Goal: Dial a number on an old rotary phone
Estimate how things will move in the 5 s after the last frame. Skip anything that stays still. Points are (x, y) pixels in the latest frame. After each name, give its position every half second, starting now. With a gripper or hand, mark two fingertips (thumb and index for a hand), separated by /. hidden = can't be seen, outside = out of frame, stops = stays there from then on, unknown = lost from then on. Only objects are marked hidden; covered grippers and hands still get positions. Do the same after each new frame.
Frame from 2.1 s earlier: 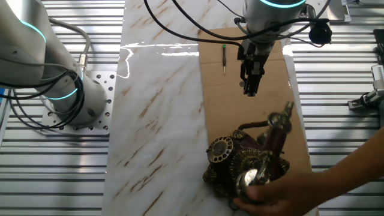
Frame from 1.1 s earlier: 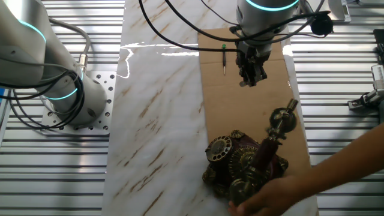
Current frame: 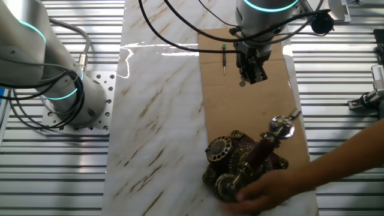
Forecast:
antique rotary phone base: (245, 164) (243, 167) (244, 164) (249, 157) (247, 154) stops
brass and wood phone handset: (257, 157) (256, 157) (260, 148) (265, 133) stops
human hand: (237, 197)/(221, 206) (249, 186)/(240, 198) (259, 163)/(244, 171) (276, 152)/(250, 159) (295, 172)/(272, 185) (309, 164)/(297, 178) (295, 163)/(294, 184) (330, 146)/(333, 164) outside outside outside

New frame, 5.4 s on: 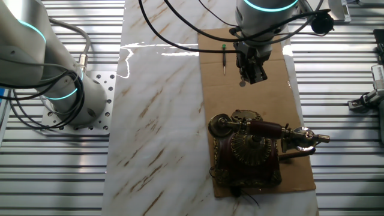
gripper: (245, 78)/(245, 78) (245, 78)/(245, 78) (245, 78)/(245, 78) (245, 78)/(245, 78) (245, 78)/(245, 78) (244, 78)/(244, 78) (244, 78)/(244, 78) (244, 78)/(244, 78) (244, 78)/(244, 78) (245, 75)/(245, 75) (255, 67)/(255, 67)

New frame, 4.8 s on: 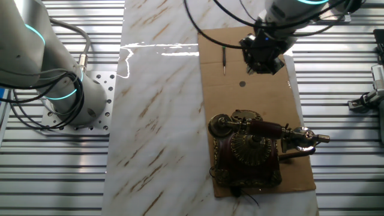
gripper: (254, 69)/(254, 69) (259, 60)/(259, 60) (257, 58)/(257, 58) (257, 58)/(257, 58) (239, 56)/(241, 57) (225, 51)/(235, 57) (225, 51)/(236, 56) (225, 50)/(236, 55) (219, 49)/(230, 53) (217, 52)/(228, 55) (219, 57)/(230, 59)

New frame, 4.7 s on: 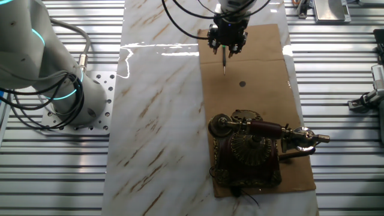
small black screwdriver with green cap: (224, 59) (224, 59) (224, 59) (224, 59) (224, 59) (224, 59) (227, 56) (231, 51) (235, 45) (237, 47) (238, 48)
gripper: (217, 54)/(228, 56) (219, 57)/(230, 60) (220, 58)/(231, 61) (220, 60)/(231, 61) (220, 61)/(231, 63) (222, 60)/(229, 61) (227, 60)/(229, 61) (229, 48)/(231, 48) (237, 48)/(239, 48) stops

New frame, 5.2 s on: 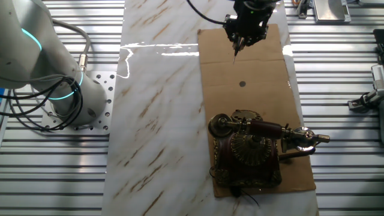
small black screwdriver with green cap: (238, 48) (244, 68) (251, 84) (251, 84) (247, 83) (246, 87) (253, 95) (252, 100) (250, 103) (247, 105) (243, 105)
gripper: (236, 49)/(238, 49) (243, 68)/(245, 68) (251, 85)/(253, 85) (250, 83)/(252, 83) (247, 80)/(249, 81) (245, 85)/(247, 85) (254, 94)/(256, 94) (251, 97)/(254, 97) (250, 99)/(252, 100) (245, 101)/(248, 102) (243, 102)/(245, 102)

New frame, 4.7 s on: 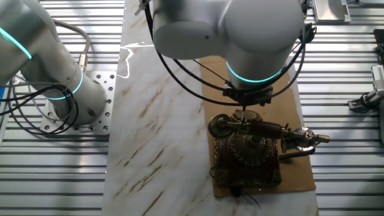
small black screwdriver with green cap: (245, 105) (242, 105) (241, 104) (240, 103) (246, 101) (251, 96) (257, 90) (260, 85) (258, 84) (255, 86) (254, 87)
gripper: (244, 101)/(246, 102) (241, 101)/(244, 102) (240, 101)/(243, 102) (240, 101)/(242, 101) (245, 98)/(247, 99) (251, 94)/(253, 95) (256, 88)/(259, 88) (260, 84)/(262, 85) (256, 84)/(258, 84) (254, 87)/(256, 87) (252, 87)/(254, 87)

